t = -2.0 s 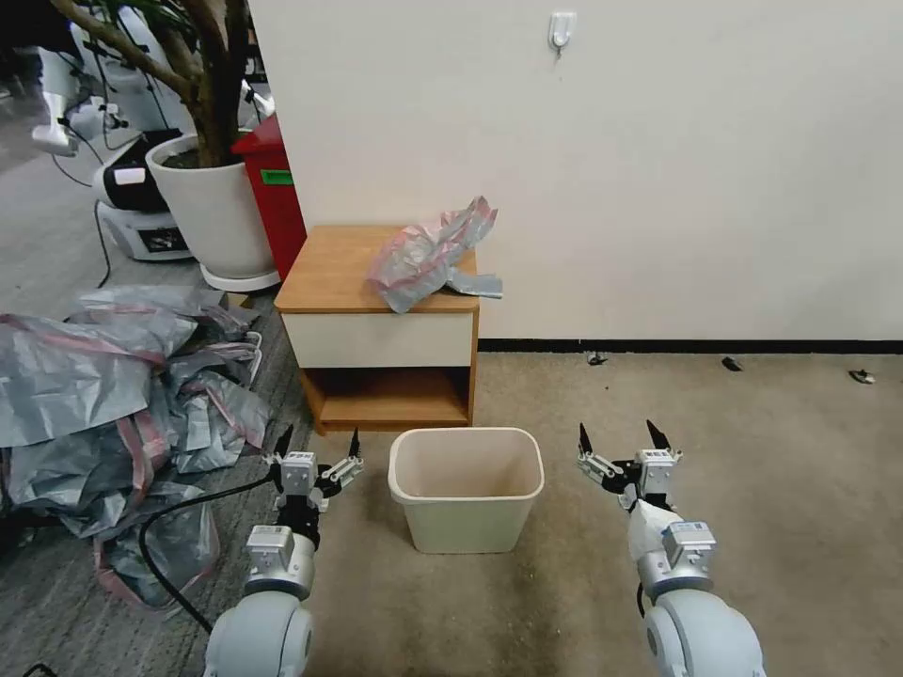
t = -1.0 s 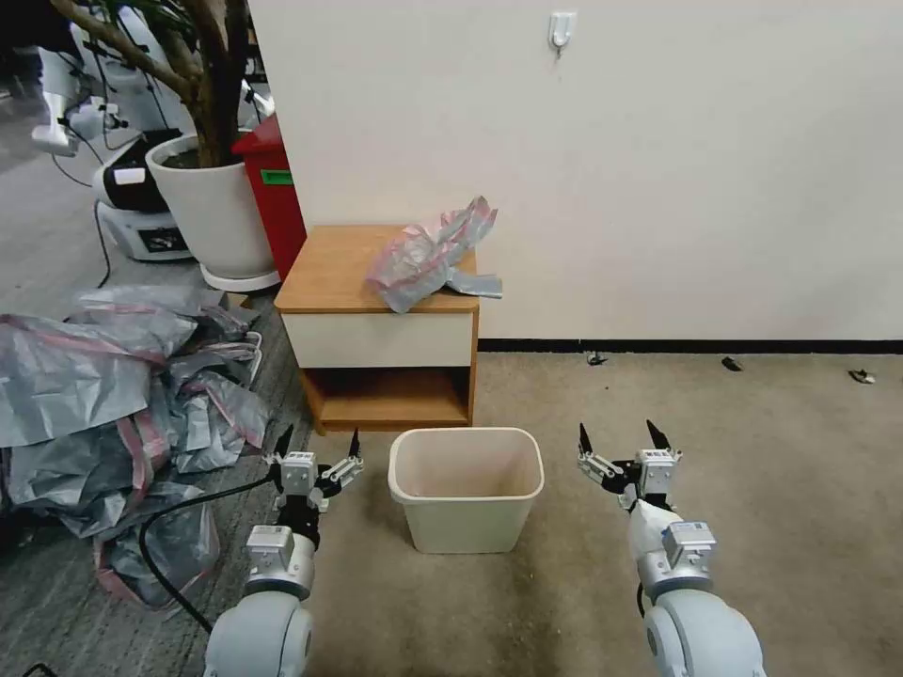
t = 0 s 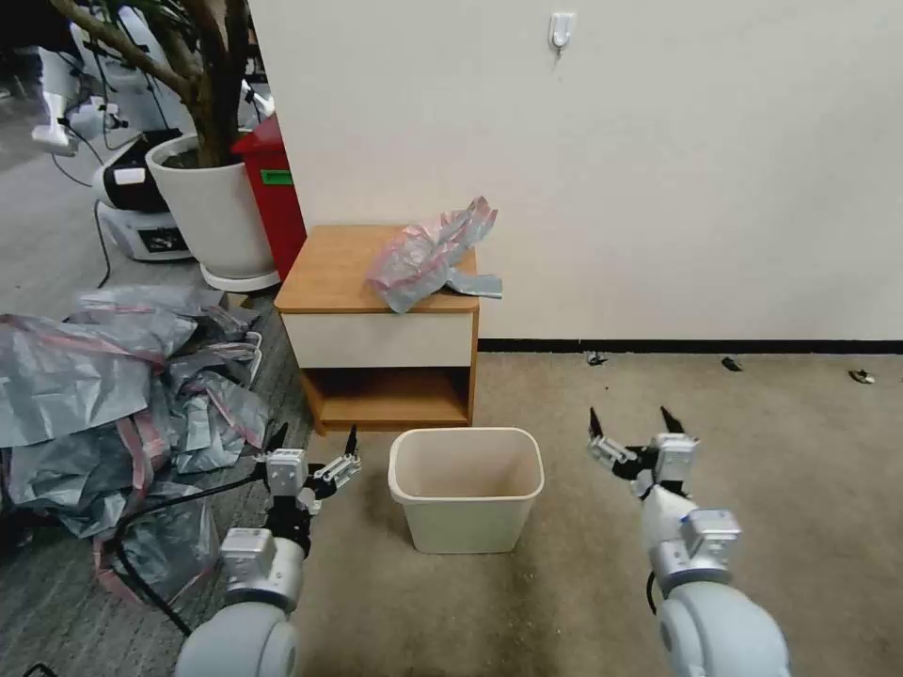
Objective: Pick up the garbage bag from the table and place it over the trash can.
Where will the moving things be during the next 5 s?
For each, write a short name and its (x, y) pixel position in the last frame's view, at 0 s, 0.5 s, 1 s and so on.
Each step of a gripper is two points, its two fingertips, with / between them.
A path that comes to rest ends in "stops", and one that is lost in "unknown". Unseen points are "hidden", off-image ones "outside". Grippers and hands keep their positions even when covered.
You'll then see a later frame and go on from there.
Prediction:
robot's left gripper: (287, 426)/(355, 427) (288, 420)/(357, 422) (285, 425)/(353, 425) (273, 431)/(341, 428) (254, 437)/(323, 432) (241, 442)/(312, 435) (233, 443)/(305, 435) (229, 444)/(301, 435) (215, 444)/(288, 433) stops
robot's right gripper: (667, 407)/(597, 406) (687, 379)/(614, 371) (619, 364)/(573, 340) (527, 332)/(525, 286) (500, 322)/(494, 279) (497, 315)/(488, 271) (493, 304)/(482, 262) (491, 295)/(483, 267) (492, 284)/(489, 273) (490, 280)/(489, 279) (481, 285)/(481, 285)

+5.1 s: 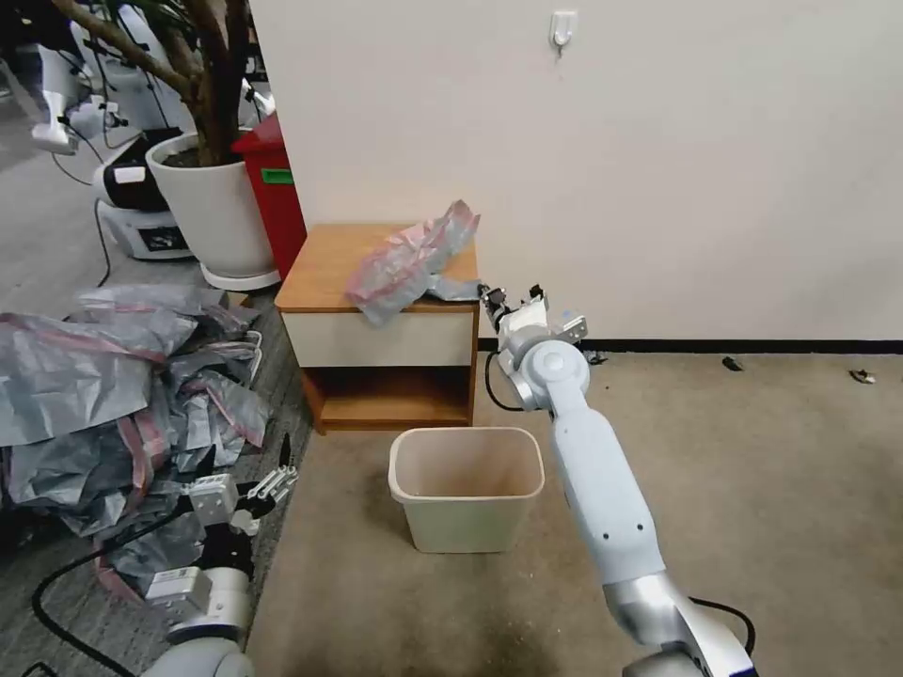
gray garbage bag with red drawstring: (413, 268) (409, 319) (380, 457) (392, 449) (425, 440) (432, 445) (437, 446) (439, 445) (439, 443) (430, 444) (426, 444)
robot's left gripper: (216, 449)/(288, 437) (223, 445)/(294, 433) (233, 446)/(304, 434) (235, 443)/(306, 431) (250, 444)/(320, 435) (261, 433)/(331, 429) (350, 398)/(404, 397) (429, 406)/(474, 389) (402, 437)/(454, 421) (365, 457)/(418, 442) (348, 457)/(401, 452)
robot's right gripper: (479, 288)/(479, 287) (484, 345)/(484, 345) (457, 457)/(457, 457) (468, 459)/(466, 457) (497, 455)/(469, 445) (541, 444)/(493, 429) (566, 443)/(517, 425) (608, 469)/(556, 447) stops

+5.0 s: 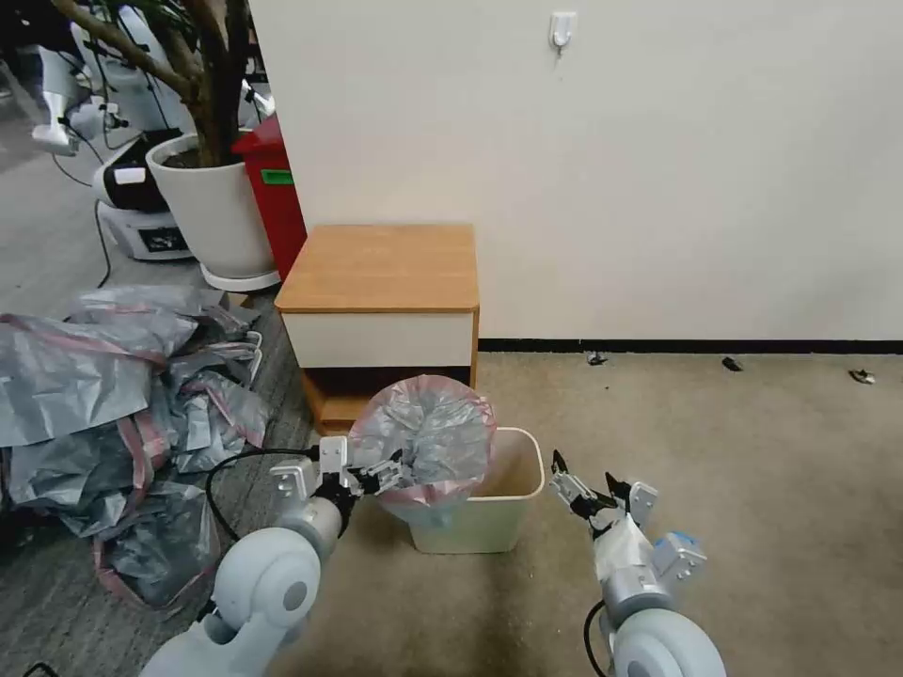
robot's left gripper: (348, 457)/(401, 452) (367, 460)/(408, 459) (372, 467)/(412, 467) (390, 467)/(410, 467) (393, 455)/(412, 455) (394, 452)/(413, 451) (396, 459)/(415, 458) (407, 462)/(413, 461) (404, 464)/(405, 464) (390, 452)/(391, 452) (392, 463)/(393, 463)
robot's right gripper: (608, 476)/(557, 453) (608, 479)/(559, 456) (610, 481)/(562, 458) (611, 477)/(565, 456) (613, 474)/(568, 454) (612, 473)/(570, 453) (612, 473)/(570, 453) (614, 473)/(572, 452) (626, 450)/(580, 431) (540, 418)/(495, 423) (475, 436)/(432, 451)

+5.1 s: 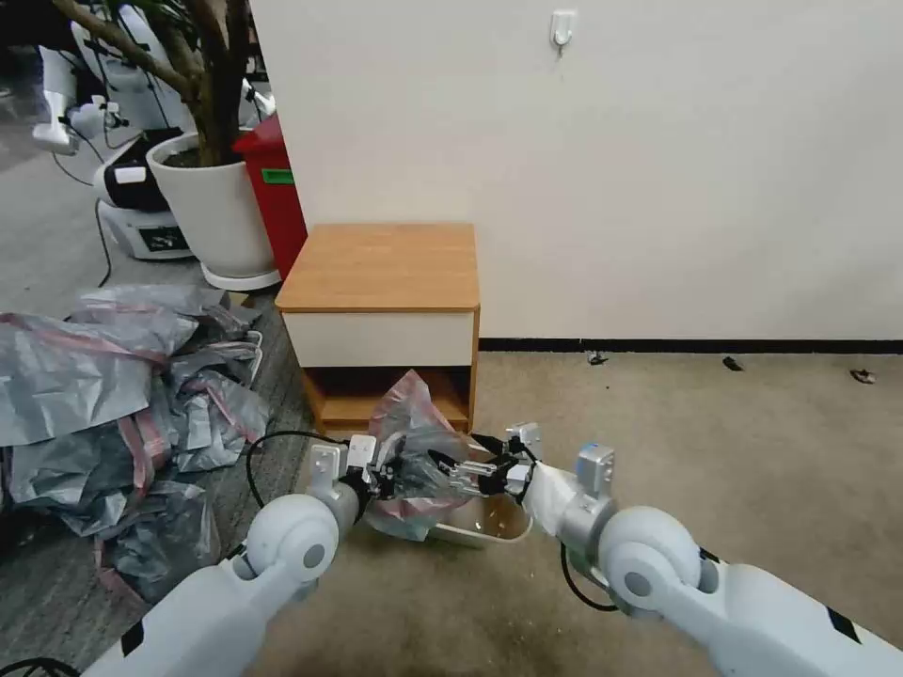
gray garbage bag with red drawstring: (416, 460) (415, 465) (415, 469) (420, 464) (431, 447) (441, 438) (452, 439) (460, 442) (464, 451) (469, 460) (473, 469)
beige plastic trash can: (454, 491) (452, 495) (452, 500) (453, 503) (451, 495) (445, 476) (447, 470) (456, 469) (461, 465) (465, 468) (471, 474)
robot's left gripper: (392, 463)/(394, 463) (388, 470)/(390, 470) (393, 474)/(394, 474) (392, 478)/(393, 479) (388, 474)/(389, 474) (381, 448)/(382, 448) (385, 437)/(386, 437) (399, 431)/(401, 430) (398, 427)/(400, 427) (408, 435)/(410, 435) (415, 438)/(417, 437)
robot's right gripper: (474, 437)/(431, 452) (459, 448)/(430, 459) (440, 456)/(439, 457) (448, 439)/(448, 439) (487, 413)/(487, 413) (514, 424)/(514, 424) (529, 448)/(529, 448) (530, 467)/(530, 467) (531, 486)/(531, 486) (535, 492)/(535, 492) (539, 498)/(537, 498)

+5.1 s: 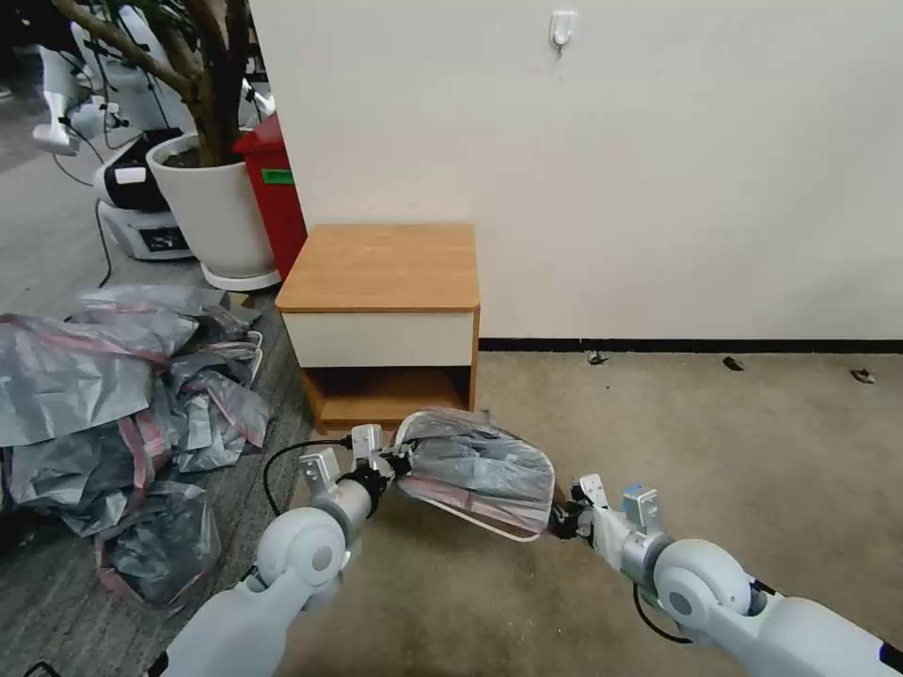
gray garbage bag with red drawstring: (474, 471) (467, 464) (463, 464) (461, 450) (463, 451) (457, 444) (454, 432) (457, 420) stops
beige plastic trash can: (473, 475) (464, 470) (460, 467) (457, 453) (457, 454) (454, 447) (451, 435) (452, 423) stops
robot's left gripper: (417, 436)/(419, 435) (409, 432)/(412, 432) (403, 439)/(406, 438) (400, 441)/(401, 441) (397, 443)/(399, 443) (396, 439)/(397, 439) (392, 432)/(394, 431) (393, 420)/(394, 419) (394, 421)/(395, 421) stops
robot's right gripper: (537, 498)/(533, 499) (549, 485)/(525, 494) (570, 470)/(526, 491) (578, 450)/(532, 468) (588, 437)/(540, 460) (573, 382)/(521, 402) (525, 444)/(472, 462) (526, 456)/(476, 436) (510, 448)/(463, 423) stops

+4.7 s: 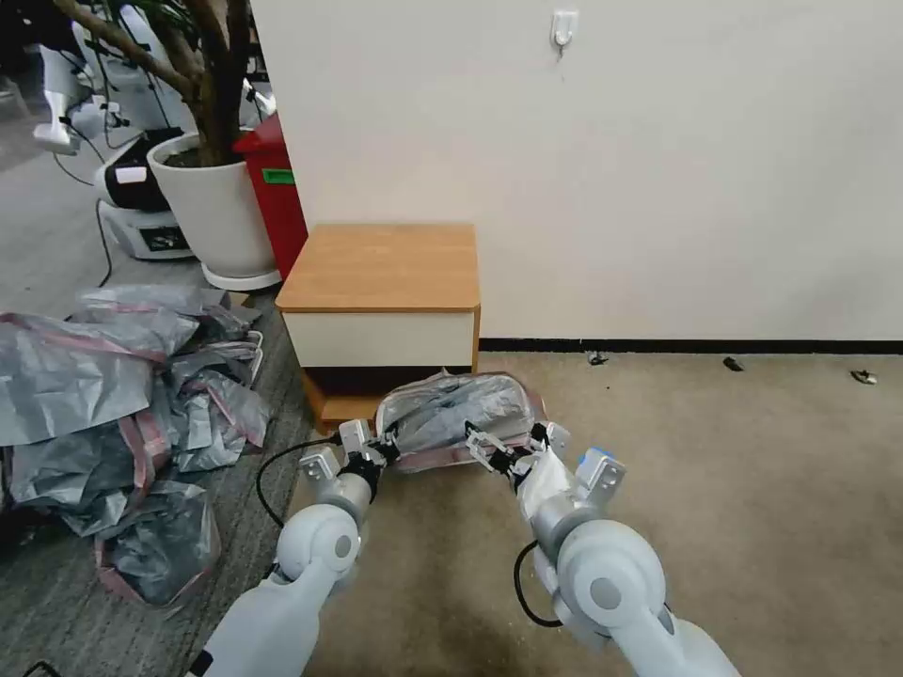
gray garbage bag with red drawstring: (459, 420) (463, 414) (468, 408) (470, 403) (466, 400) (462, 397) (456, 394) (459, 396) (457, 401) (450, 408) (444, 410)
beige plastic trash can: (454, 423) (457, 420) (460, 416) (463, 413) (463, 414) (464, 417) (464, 412) (464, 407) (461, 407) (454, 410) (449, 412)
robot's left gripper: (395, 424)/(396, 423) (404, 422)/(405, 422) (407, 421)/(408, 421) (411, 423)/(412, 423) (405, 423)/(406, 422) (408, 427)/(409, 426) (403, 424)/(404, 423) (399, 418)/(400, 418) (398, 429)/(398, 428) (390, 436)/(391, 435) (379, 433)/(380, 433)
robot's right gripper: (514, 447)/(467, 423) (508, 444)/(463, 419) (502, 423)/(473, 402) (484, 407)/(478, 402) (483, 404)/(481, 402) (475, 397)/(475, 397) (475, 402)/(475, 402) (495, 422)/(495, 422) (520, 426)/(520, 425) (536, 439)/(519, 432) (557, 449)/(511, 439)

